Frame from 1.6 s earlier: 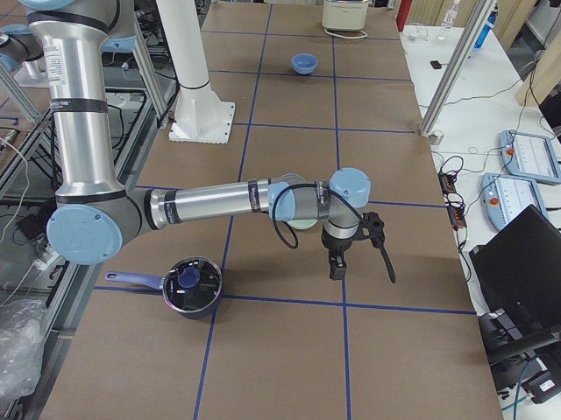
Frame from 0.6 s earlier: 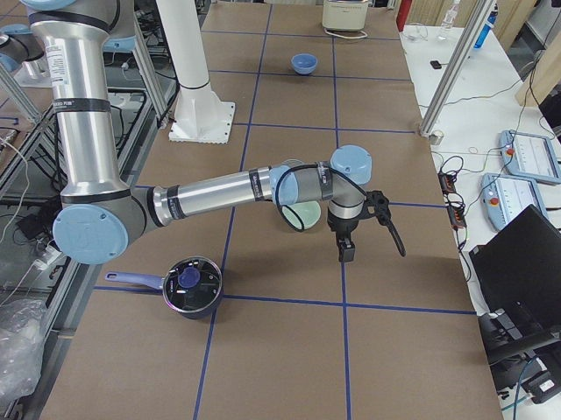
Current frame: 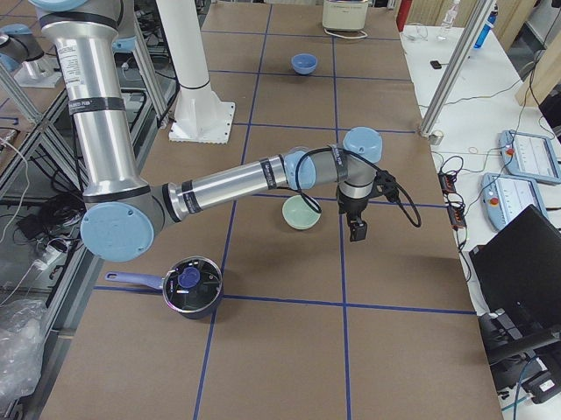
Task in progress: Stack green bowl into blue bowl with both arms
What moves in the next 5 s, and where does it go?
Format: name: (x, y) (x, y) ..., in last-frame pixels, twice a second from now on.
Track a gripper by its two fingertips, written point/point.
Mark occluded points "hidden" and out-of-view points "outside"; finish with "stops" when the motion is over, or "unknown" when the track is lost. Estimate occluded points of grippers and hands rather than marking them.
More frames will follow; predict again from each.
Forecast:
blue bowl: (304, 64) (304, 64) (304, 64) (304, 64) (307, 67) (312, 73) (315, 83) (312, 99) (309, 116) (307, 121) (306, 122)
robot's left gripper: outside (325, 10)/(320, 16) (321, 37)/(316, 43) (319, 51)/(313, 57) (315, 59)/(314, 59) (317, 58)/(317, 58) (316, 81)/(316, 81) (312, 105)/(312, 106) (309, 111)/(309, 111) (308, 112)/(308, 113) (313, 98)/(312, 105)
robot's right gripper: (342, 214)/(353, 239) (338, 208)/(351, 231) stops

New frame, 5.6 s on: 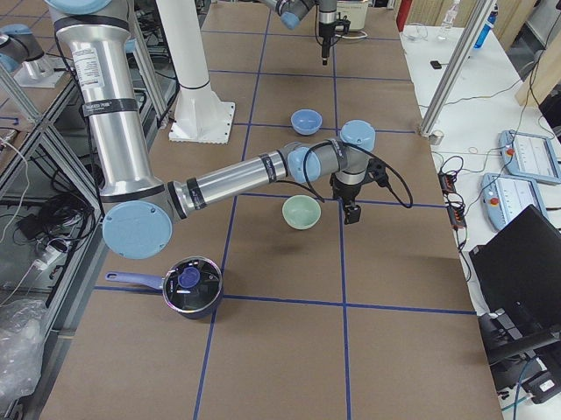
green bowl: (302, 212) (302, 212) (302, 212) (302, 212) (302, 212) (302, 211) (304, 208) (321, 176) (325, 143) (319, 110) (309, 110)
robot's left gripper: (327, 56)/(325, 63) (334, 10)/(329, 20) outside outside outside outside outside outside stops
robot's right gripper: (336, 199)/(347, 222) (329, 192)/(339, 215) (319, 194)/(328, 216) (311, 207)/(320, 228) (306, 218)/(313, 235) (306, 222)/(310, 229) (310, 221)/(310, 222) (323, 196)/(323, 197) (332, 144)/(332, 145) (318, 117)/(318, 118) (308, 121)/(308, 121)

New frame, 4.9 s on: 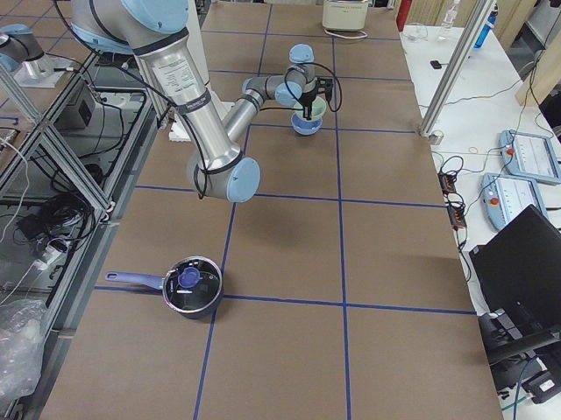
green bowl: (310, 108) (307, 115) (307, 116) stops
robot's right gripper: (309, 118)/(309, 119) (306, 125)/(306, 125) (305, 127)/(305, 128) (305, 127)/(305, 128) (306, 127)/(306, 128) (306, 127)/(306, 128) (307, 124)/(307, 130) (323, 114)/(323, 130) (348, 144)/(353, 162) (347, 201)/(355, 225) (315, 259)/(321, 289)

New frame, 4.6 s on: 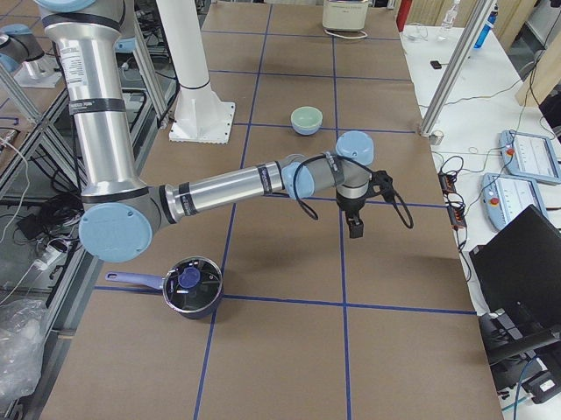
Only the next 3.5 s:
robot's right gripper: (344, 210)/(353, 235) (310, 264)/(316, 294) (304, 272)/(309, 302) stops

